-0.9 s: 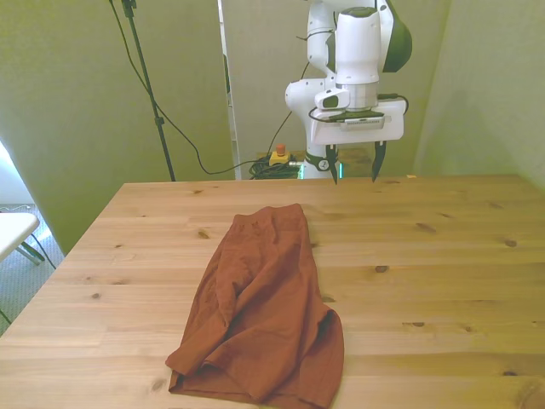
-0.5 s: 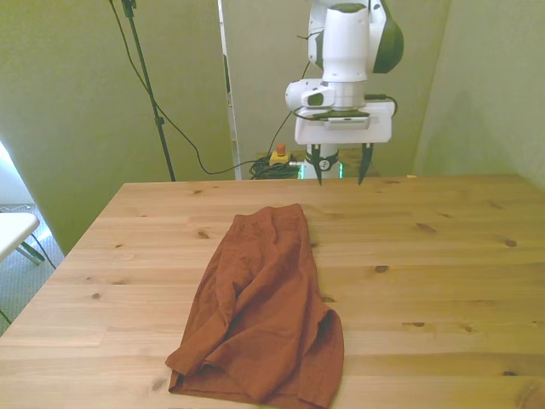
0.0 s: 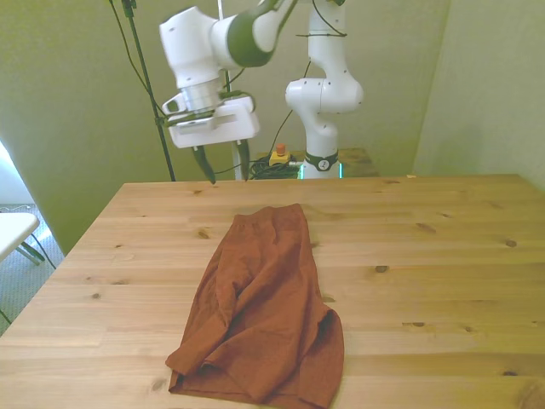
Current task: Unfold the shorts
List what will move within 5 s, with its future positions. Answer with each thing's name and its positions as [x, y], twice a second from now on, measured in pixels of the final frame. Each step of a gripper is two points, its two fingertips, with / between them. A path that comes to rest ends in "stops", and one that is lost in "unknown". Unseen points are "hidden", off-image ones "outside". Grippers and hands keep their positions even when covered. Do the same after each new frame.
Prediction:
rust-brown shorts: [264, 315] [264, 315] [264, 315] [265, 314] [265, 313] [266, 312] [268, 311] [271, 311] [274, 310] [282, 304] [284, 304]
gripper: [216, 181]/[246, 178] [214, 213]/[239, 201] [239, 222]/[264, 204] [245, 226]/[268, 207] [252, 224]/[266, 211] [257, 220]/[262, 216] [291, 195]/[291, 195] [332, 193]/[332, 193] [346, 207]/[353, 199] [384, 215]/[398, 194] [322, 230]/[359, 209]

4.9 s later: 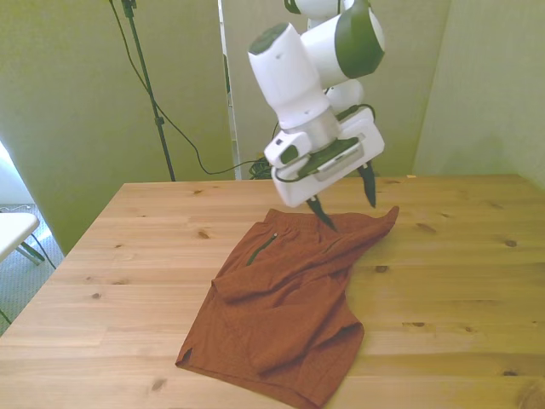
rust-brown shorts: [284, 304] [284, 304] [284, 304] [284, 304] [284, 304] [284, 304] [285, 304] [292, 305] [307, 308] [323, 311] [326, 312]
gripper: [343, 226]/[376, 203] [252, 260]/[293, 255] [216, 253]/[248, 265] [223, 278]/[255, 289] [229, 283]/[261, 292] [235, 286]/[251, 290] [247, 289]/[250, 289] [315, 275]/[315, 275] [393, 268]/[393, 268] [465, 288]/[468, 288] [420, 301]/[446, 299]

